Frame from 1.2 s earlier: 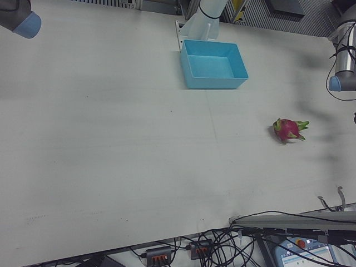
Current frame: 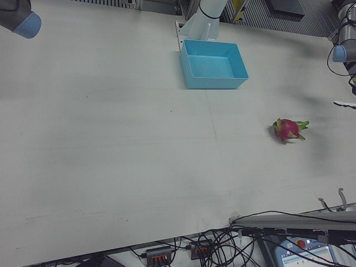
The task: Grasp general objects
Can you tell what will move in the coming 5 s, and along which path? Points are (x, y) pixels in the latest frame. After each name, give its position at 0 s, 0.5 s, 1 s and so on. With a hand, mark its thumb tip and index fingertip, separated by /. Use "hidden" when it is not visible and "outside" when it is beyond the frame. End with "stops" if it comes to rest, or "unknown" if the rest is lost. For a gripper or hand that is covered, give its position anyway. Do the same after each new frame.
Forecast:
pink dragon fruit: (289, 130) (289, 130) (289, 130) (289, 130) (288, 130) (288, 130) (288, 130) (288, 128) (286, 123) (281, 113) (266, 86)
white five-fingered robot hand: (334, 102)/(355, 132) (323, 105)/(341, 135) (312, 109)/(327, 138) (298, 113)/(312, 141) (289, 115)/(302, 143) (282, 117)/(295, 144) (277, 118)/(289, 144) (276, 116)/(286, 138) (276, 111)/(285, 132) (273, 101)/(281, 122) (261, 73)/(263, 94)

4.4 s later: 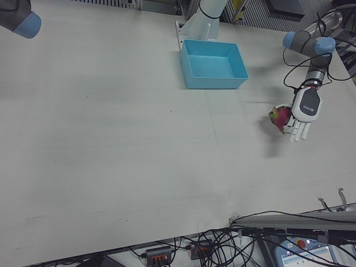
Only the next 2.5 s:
pink dragon fruit: (284, 118) (269, 91) (253, 67) (237, 52) (226, 60) (215, 67)
white five-fingered robot hand: (275, 107)/(284, 127) (263, 78)/(267, 100) (250, 53)/(248, 75) (239, 38)/(232, 59) (239, 41)/(230, 68) (240, 43)/(229, 77)

